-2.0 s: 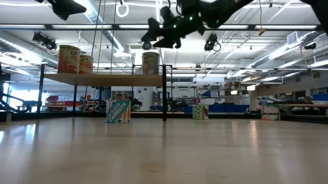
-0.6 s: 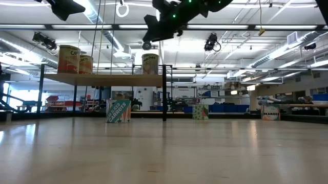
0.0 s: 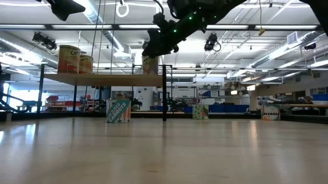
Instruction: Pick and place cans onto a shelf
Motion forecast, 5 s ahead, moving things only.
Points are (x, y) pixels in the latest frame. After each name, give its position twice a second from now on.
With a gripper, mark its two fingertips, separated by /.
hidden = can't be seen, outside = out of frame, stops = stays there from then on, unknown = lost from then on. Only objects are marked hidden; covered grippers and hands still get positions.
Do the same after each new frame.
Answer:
robot's left gripper: (85, 10)/outside (85, 10)/outside (84, 11)/outside (84, 12)/outside (84, 12)/outside (84, 12)/outside (84, 12)/outside (84, 12)/outside (84, 12)/outside (84, 12)/outside outside
robot's right gripper: (141, 54)/(148, 56) (145, 55)/(151, 56) (160, 30)/(166, 31) (213, 43)/(220, 45) (182, 11)/(190, 25) outside/(179, 11) outside/(179, 8) outside/(178, 10) outside/(174, 7) outside outside

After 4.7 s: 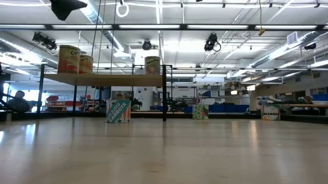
peaches can: hidden hidden hidden hidden hidden (61, 78) (90, 77) (119, 76) (147, 76) (148, 27) (149, 42)
robot's left gripper: (87, 6)/outside (45, 1)/outside outside outside outside (69, 64)/(42, 66) (112, 77)/(101, 81) (134, 75)/(134, 73) (130, 69)/(124, 64) (74, 18)/(58, 9) (78, 16)/(69, 10)
robot's right gripper: outside outside outside outside/(160, 0) outside outside/(149, 14) (143, 50)/(131, 63) (134, 54)/(127, 66) (140, 56)/(133, 68) (144, 6)/(151, 16) (140, 37)/(149, 41)

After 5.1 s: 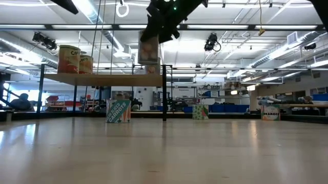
peaches can: (149, 48) (149, 60) stops
robot's left gripper: (77, 14)/(68, 7) (78, 3)/outside (78, 3)/outside (76, 2)/outside (75, 2)/outside (73, 2)/outside (83, 47)/(80, 40) (91, 95)/(98, 96) (99, 123)/(108, 124) (104, 124)/(111, 125) (108, 115)/(117, 120)
robot's right gripper: (141, 41)/(150, 46) (140, 54)/(150, 58) (140, 53)/(151, 55) (152, 29)/(163, 33) (149, 48)/(158, 52) (151, 42)/(159, 46) (170, 4)/(175, 13) (195, 31)/(198, 41) (190, 35)/(195, 45) (190, 35)/(195, 44) (189, 39)/(193, 48)

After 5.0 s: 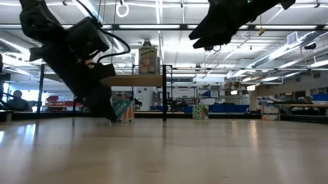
sliced carrots can: (122, 111) (127, 110) (132, 109) (126, 86) (113, 43) (120, 56) (125, 66) stops
robot's left gripper: (108, 115)/(117, 120) (129, 106)/(140, 107) (135, 104)/(145, 107) (130, 88)/(137, 86) (113, 40)/(119, 38) (125, 56)/(128, 56) (128, 64)/(132, 64) (127, 63)/(131, 63) (125, 35)/(130, 30) outside outside
robot's right gripper: (189, 39)/(193, 48) (190, 40)/(193, 49) (190, 41)/(194, 50) (193, 42)/(196, 51) (208, 11)/(205, 24) (209, 11)/(205, 25) (208, 14)/(204, 27) (208, 14)/(204, 27) (220, 27)/(214, 40) (246, 64)/(258, 65) (248, 87)/(267, 88)

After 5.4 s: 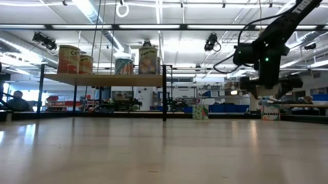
mandarin oranges can: (271, 112) (268, 109) (269, 110) (267, 111) (262, 112) (261, 112) (262, 112) (262, 111) (246, 109) (234, 110) (233, 112)
robot's right gripper: (257, 100)/(277, 100) (258, 107)/(278, 107) (256, 108)/(275, 108) (260, 114)/(284, 110) (262, 114)/(281, 109) (256, 107)/(270, 107) (262, 111)/(269, 111) (269, 112)/(270, 112) (252, 108)/(252, 108) (243, 98)/(243, 98) (235, 95)/(237, 96)

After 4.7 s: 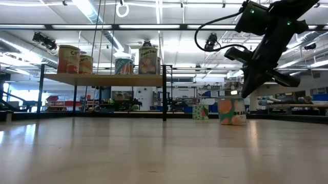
mandarin oranges can: (232, 111) (234, 112) (234, 112) (234, 112) (235, 112) (234, 110) (222, 100) (173, 68) (119, 99) (107, 109) (105, 111)
robot's left gripper: outside outside outside outside outside outside outside (92, 1)/outside (67, 13)/outside (74, 8)/outside (77, 36)/(66, 21)
robot's right gripper: (242, 98)/(242, 98) (229, 89)/(232, 90) (228, 84)/(231, 91) (221, 92)/(235, 92) (214, 103)/(235, 103) (225, 112)/(251, 111) (212, 98)/(228, 101) (170, 63)/(175, 71) (118, 94)/(121, 96) (97, 96)/(106, 99) (150, 69)/(151, 74)

